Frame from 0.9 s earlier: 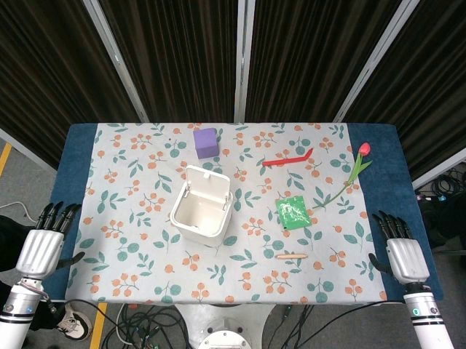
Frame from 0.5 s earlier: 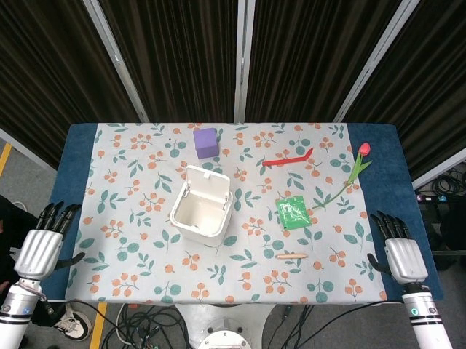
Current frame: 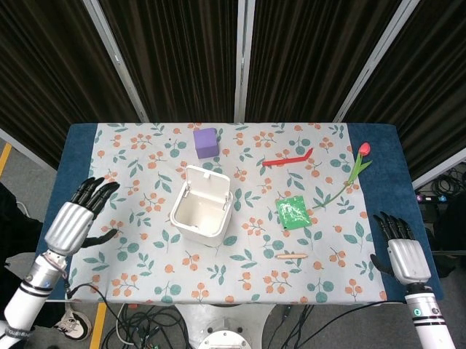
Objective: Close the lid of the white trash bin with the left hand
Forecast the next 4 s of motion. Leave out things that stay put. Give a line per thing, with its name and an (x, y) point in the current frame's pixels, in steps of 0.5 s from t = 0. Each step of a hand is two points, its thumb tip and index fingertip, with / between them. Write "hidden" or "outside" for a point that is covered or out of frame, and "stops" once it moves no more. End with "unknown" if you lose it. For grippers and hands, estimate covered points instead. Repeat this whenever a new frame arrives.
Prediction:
white trash bin lid: (208, 184) (208, 184) (208, 184) (206, 188) (203, 197) (202, 203) (202, 206) stops
left robot hand: (116, 230)/(119, 185) (165, 205)/(183, 172) (205, 200)/(229, 169) (202, 204)/(226, 174) (192, 216)/(218, 187) (188, 228)/(211, 198) (187, 235)/(208, 204) (188, 239)/(208, 209) (182, 233)/(201, 202)

